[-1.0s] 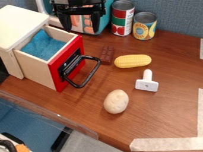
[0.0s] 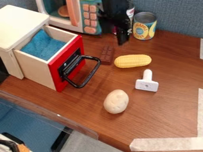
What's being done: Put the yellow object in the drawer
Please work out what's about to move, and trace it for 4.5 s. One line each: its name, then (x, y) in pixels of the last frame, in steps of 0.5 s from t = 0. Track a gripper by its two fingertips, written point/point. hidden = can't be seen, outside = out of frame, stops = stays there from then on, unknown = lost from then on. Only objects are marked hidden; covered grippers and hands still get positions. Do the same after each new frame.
yellow toy corn cob: (133, 61) (133, 61) (133, 61) (133, 61) (128, 52) (103, 32) (63, 31) (41, 35) (41, 34) (47, 41)
black robot gripper: (112, 32)/(123, 44) (125, 35)/(129, 50) (130, 42)/(134, 58) (132, 55)/(134, 68) (123, 50)/(130, 63) (93, 33)/(108, 44) (52, 36)/(73, 39) (33, 45)/(55, 42) (34, 44)/(53, 40) (37, 47)/(59, 42)

